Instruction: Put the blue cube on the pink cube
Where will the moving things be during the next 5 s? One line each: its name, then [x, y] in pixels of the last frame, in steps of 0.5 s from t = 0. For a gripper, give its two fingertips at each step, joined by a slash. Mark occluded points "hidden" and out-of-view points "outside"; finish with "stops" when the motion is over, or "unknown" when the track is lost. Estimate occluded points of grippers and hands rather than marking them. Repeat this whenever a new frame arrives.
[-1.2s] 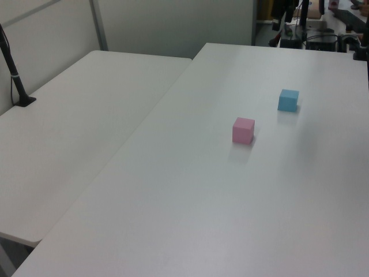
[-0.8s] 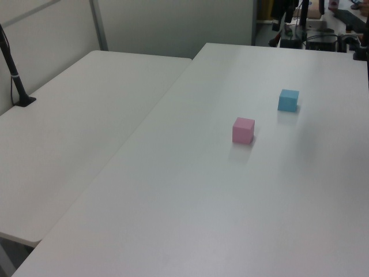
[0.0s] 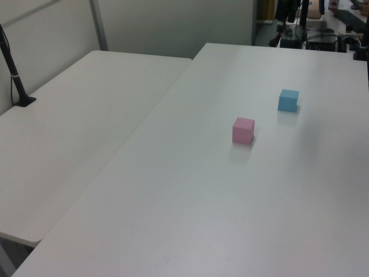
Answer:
blue cube: [288, 100] [288, 100] [288, 100] [288, 100] [288, 100] [285, 97] [270, 86] [253, 100] [246, 111] [245, 115] [245, 115]
gripper: [290, 23]/[280, 32] [300, 39]/[295, 50] [294, 72]/[289, 84] [296, 85]/[292, 97] [295, 90]/[291, 102] [293, 92]/[290, 100] [276, 81]/[273, 88] [257, 96]/[252, 104] [253, 105]/[248, 113] [252, 110]/[245, 121] [249, 103]/[238, 115]

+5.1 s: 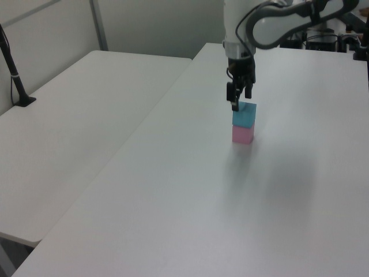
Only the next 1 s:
gripper: [248, 100]/[236, 112] [267, 56]/[251, 64] [285, 27]/[271, 37]

